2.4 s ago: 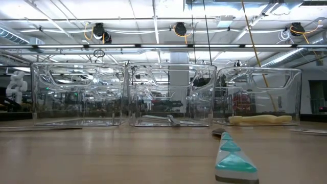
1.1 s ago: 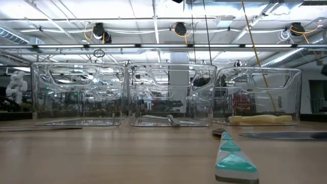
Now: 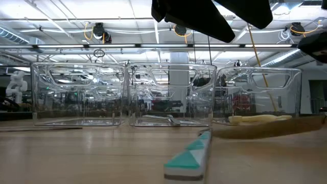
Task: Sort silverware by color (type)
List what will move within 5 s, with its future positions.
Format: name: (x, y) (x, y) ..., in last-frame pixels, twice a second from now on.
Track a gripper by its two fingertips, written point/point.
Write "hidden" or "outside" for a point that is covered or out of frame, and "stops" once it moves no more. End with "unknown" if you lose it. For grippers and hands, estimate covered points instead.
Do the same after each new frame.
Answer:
knife with green handle: (276, 127) (276, 142) (276, 142) (276, 142) (276, 142) (277, 140) (278, 134) (278, 133) (278, 133) (277, 132) (273, 109)
robot's left gripper: (233, 40)/(268, 27) (235, 39)/(274, 21) (240, 37)/(280, 18) (257, 34)/(309, 11) (254, 36)/(304, 16) (254, 39)/(300, 21) (253, 40)/(299, 23) (271, 76)/outside (273, 109)/(305, 119) (266, 130)/(280, 139) (266, 133)/(267, 133)

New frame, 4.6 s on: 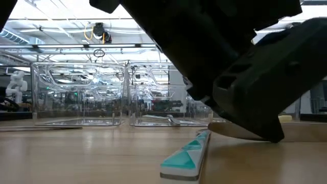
knife with green handle: (277, 132) (272, 101) (257, 55) (244, 15) hidden hidden hidden (96, 12) (91, 49) (92, 66) (96, 71)
robot's left gripper: (267, 138)/(275, 143) (267, 112)/(267, 112) (240, 55)/(240, 55) (179, 3)/(179, 3) outside outside outside (90, 13)/(90, 13) (92, 53)/(92, 53) (86, 70)/(86, 70) (91, 72)/(91, 72)

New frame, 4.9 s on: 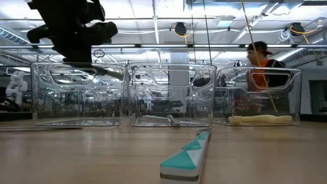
knife with green handle: (95, 71) (99, 73) (94, 90) (90, 107) (86, 121) stops
utensil with teal and white handle: (192, 152) (192, 152) (192, 152) (192, 152) (192, 152) (192, 152) (192, 152) (192, 152) (192, 153) (199, 115) (208, 68)
robot's left gripper: (90, 72)/(90, 72) (93, 74)/(93, 74) (88, 78)/(89, 78) (87, 69)/(91, 70) outside outside outside outside stops
robot's right gripper: outside outside outside outside outside outside (210, 102)/(194, 96) (206, 163)/(183, 146) (206, 179)/(183, 164) outside (216, 115)/(211, 114)

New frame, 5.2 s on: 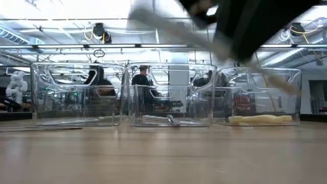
utensil with teal and white handle: (212, 49) hidden hidden hidden hidden hidden (162, 21) (160, 36) (161, 59) (165, 81) (162, 113)
robot's left gripper: outside outside outside outside outside outside outside (140, 10)/(142, 6) stops
robot's right gripper: (231, 67)/(225, 68) outside outside outside outside outside outside (153, 15)/(154, 16) (156, 45)/(158, 47) (155, 66)/(157, 67) (155, 75)/(160, 77)

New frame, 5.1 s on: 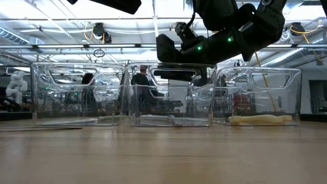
robot's left gripper: (139, 12)/(142, 8) (130, 8)/(132, 3) outside outside outside outside outside outside outside outside outside
robot's right gripper: (155, 75)/(160, 78) (163, 14)/(168, 21) outside outside outside/(303, 15) outside/(267, 28) (320, 11)/(268, 38) (320, 11)/(268, 38) outside/(282, 35) outside/(291, 35) outside/(305, 36)

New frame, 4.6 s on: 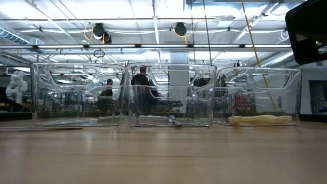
knife with green handle: hidden hidden hidden hidden hidden (57, 135) (65, 133) (65, 131) (65, 130) (66, 121) (67, 99)
robot's left gripper: outside outside outside outside outside outside (15, 140)/(7, 143) (19, 138)/(11, 140) (15, 123)/outside outside outside
robot's right gripper: outside/(300, 35) outside/(307, 35) outside/(307, 38) outside/(307, 38) outside/(269, 49) (143, 88)/(148, 82) (110, 152)/(121, 135) (119, 155)/(119, 154) (119, 156)/(119, 156) (119, 156)/(119, 156) (152, 129)/(155, 123)

